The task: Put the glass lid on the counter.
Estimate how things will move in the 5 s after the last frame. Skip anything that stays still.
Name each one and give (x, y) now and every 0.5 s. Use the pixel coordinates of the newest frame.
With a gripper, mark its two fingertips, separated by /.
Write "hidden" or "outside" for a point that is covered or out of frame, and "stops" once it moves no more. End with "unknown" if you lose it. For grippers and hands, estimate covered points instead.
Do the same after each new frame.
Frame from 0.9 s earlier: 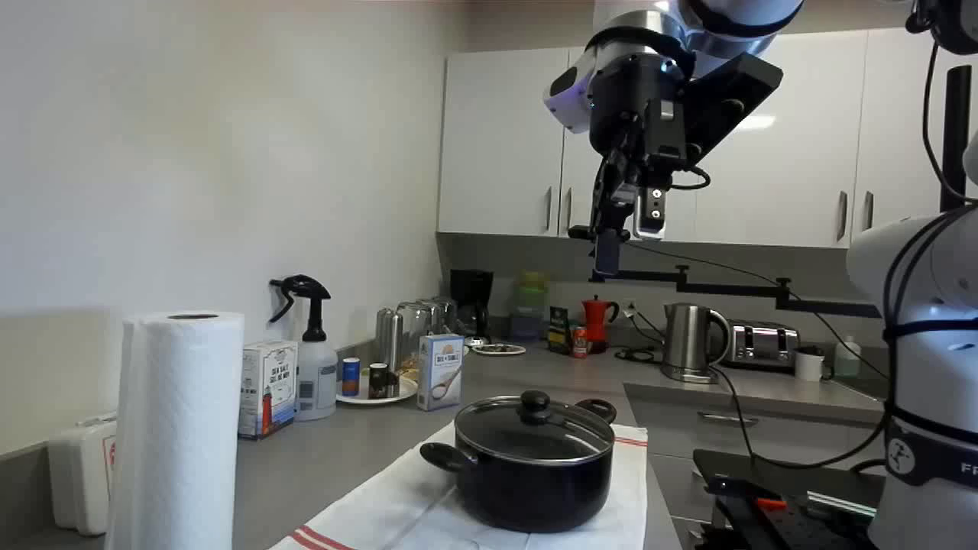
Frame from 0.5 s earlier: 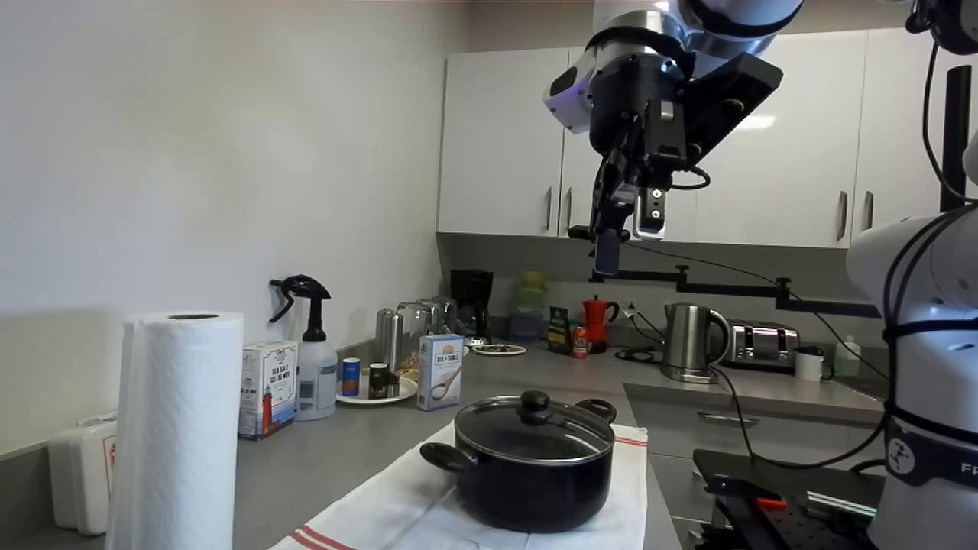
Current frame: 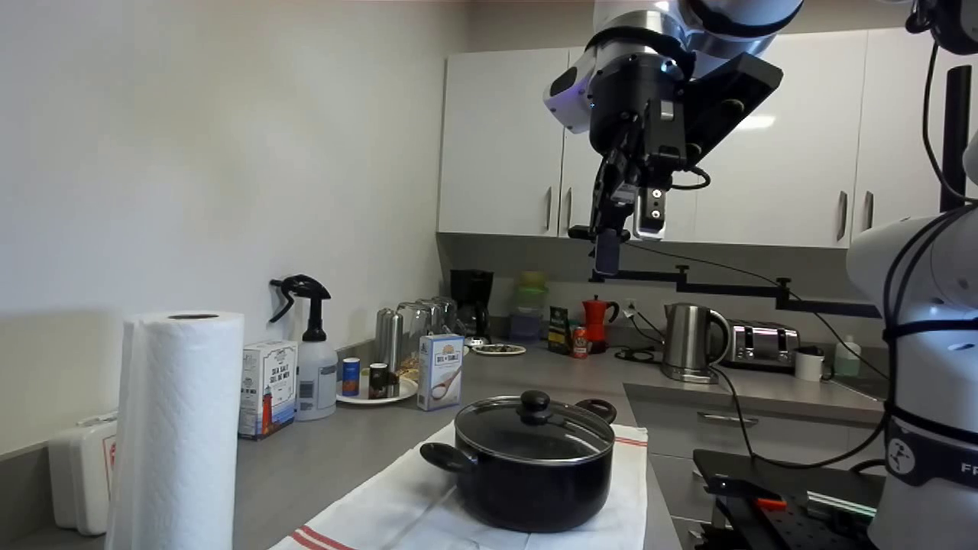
gripper: (604, 273)/(642, 245) (604, 273)/(642, 245) (604, 273)/(641, 245) (595, 299)/(617, 282) (572, 331)/(562, 332) (581, 339)/(554, 344) (589, 342)/(551, 348) (588, 359)/(545, 366) (579, 377)/(534, 384) (570, 387)/(524, 394) (563, 394)/(520, 401)

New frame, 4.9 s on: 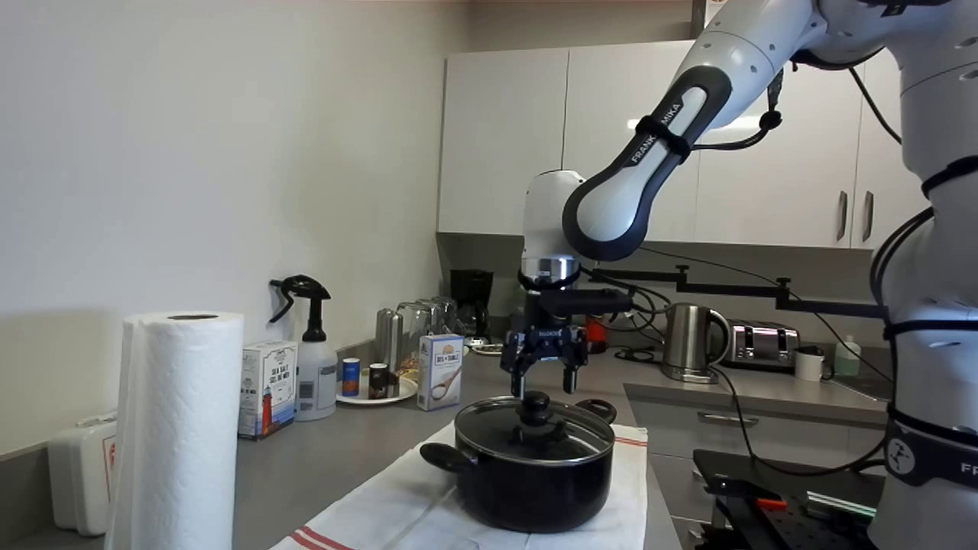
glass lid with black knob: (533, 428) (533, 428) (533, 423) (534, 412) (530, 429) (523, 484) (499, 527) (477, 548) hidden hidden hidden
gripper: (565, 392)/(520, 399) (548, 399)/(524, 403) (548, 398)/(524, 402) (548, 376)/(525, 381) (544, 385)/(522, 392) (539, 424)/(520, 441) (513, 491)/(495, 524) outside outside stops

